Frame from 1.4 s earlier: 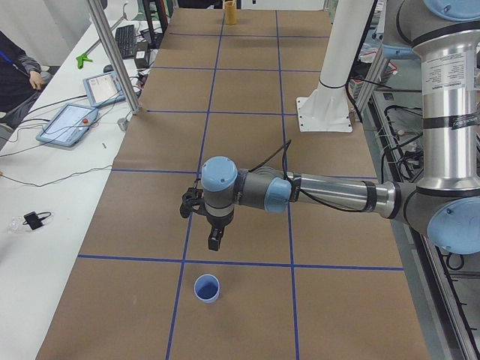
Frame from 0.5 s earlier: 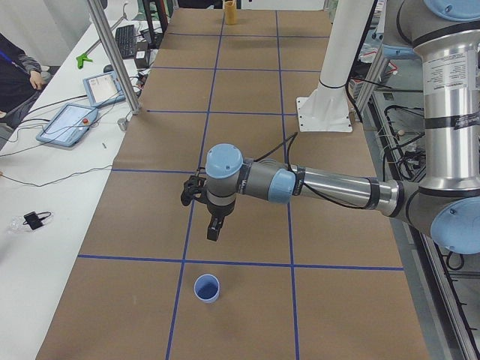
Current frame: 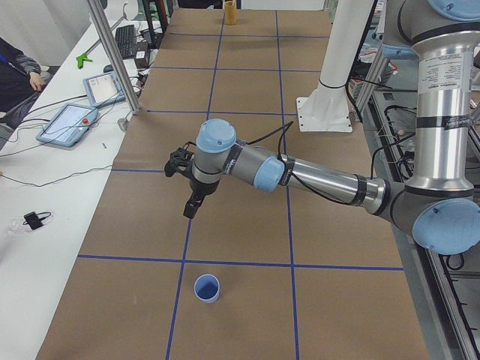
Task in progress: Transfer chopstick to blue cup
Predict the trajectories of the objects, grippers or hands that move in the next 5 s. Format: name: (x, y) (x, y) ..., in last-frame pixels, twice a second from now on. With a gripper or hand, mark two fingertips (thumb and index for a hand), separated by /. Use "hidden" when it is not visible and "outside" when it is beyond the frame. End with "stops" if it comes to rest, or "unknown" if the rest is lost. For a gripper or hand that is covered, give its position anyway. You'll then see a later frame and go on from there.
blue cup: (207, 289) (207, 289) (207, 289) (207, 289) (207, 289) (207, 288) (208, 284) (208, 270) (206, 219) (203, 169) (206, 125)
left gripper: (188, 218)/(193, 210) (191, 241)/(196, 233) (194, 265)/(198, 255) (197, 288)/(201, 278) (201, 289)/(204, 281) (205, 290)/(206, 283) (205, 285)/(207, 280) (205, 269)/(207, 265) (204, 216)/(205, 213) (203, 164)/(204, 161) (207, 118)/(207, 116)

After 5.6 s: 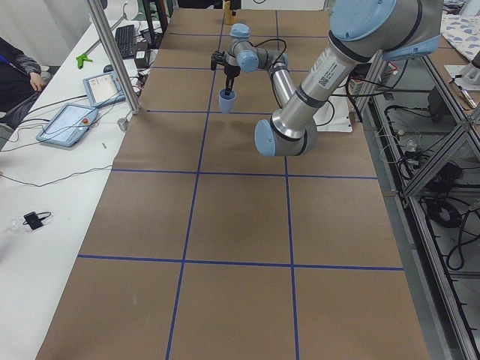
blue cup: (227, 101) (236, 102) stops
left gripper: (228, 94)/(228, 92) (236, 95)/(237, 93) (237, 94)/(237, 92) (236, 93)/(237, 90) (225, 110)/(227, 107) (200, 145)/(204, 144) (175, 180)/(182, 181) (168, 208)/(175, 209) (177, 228)/(185, 227) (182, 237)/(188, 235) (182, 238)/(189, 237)
person's hand: (42, 83)/(40, 91) (23, 69)/(20, 75) (24, 71)/(23, 77) (26, 74)/(28, 81) (28, 75)/(31, 83) (29, 75)/(32, 83) (30, 75)/(32, 83) (31, 75)/(33, 84) stops

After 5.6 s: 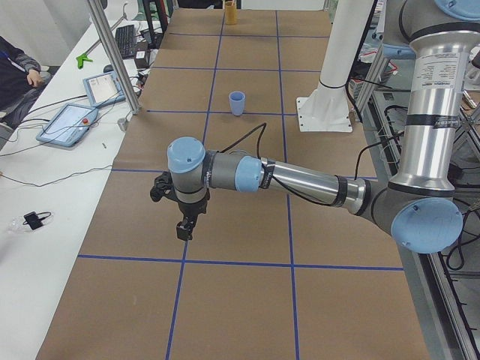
pink chopstick: hidden hidden hidden hidden hidden hidden (211, 9) (211, 22) (216, 40) (227, 59) (234, 68)
left gripper: (183, 240)/(189, 238) (186, 243)/(191, 240) (188, 246)/(194, 243) (191, 249)/(196, 245) (194, 251)/(199, 247) (198, 253)/(202, 248) (201, 255)/(206, 249) (207, 258)/(210, 252) (211, 261)/(214, 254) stops
right gripper: outside outside outside outside outside outside outside outside (220, 22)/(222, 22) (230, 39)/(233, 40) (237, 48)/(240, 49)

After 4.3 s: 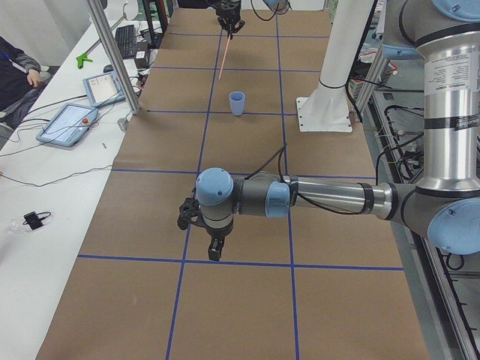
pink chopstick: (225, 56) (232, 65) (239, 73) (241, 78) (242, 82) (241, 86) (241, 90) stops
right gripper: (228, 37)/(231, 38) (235, 45)/(238, 46) (241, 54)/(244, 54) (243, 58)/(246, 59) (242, 61)/(248, 62) (238, 61)/(250, 64) (233, 61)/(251, 66) (215, 43)/(233, 50) (197, 22)/(211, 32) outside outside
person's hand: (34, 76)/(36, 85) (34, 76)/(36, 85) (34, 76)/(36, 85) (34, 76)/(36, 85) (34, 76)/(36, 85) (34, 76)/(36, 85) (34, 76)/(36, 85) (34, 76)/(36, 85) (33, 74)/(35, 83) (27, 58)/(28, 62) (22, 42)/(20, 41)

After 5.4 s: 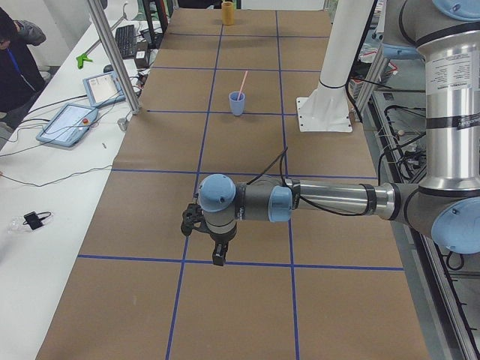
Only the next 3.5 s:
person's hand: (17, 29)/(14, 23) (8, 14)/(4, 9) (9, 31)/(6, 29) (17, 66)/(13, 67) (25, 100)/(20, 105) stops

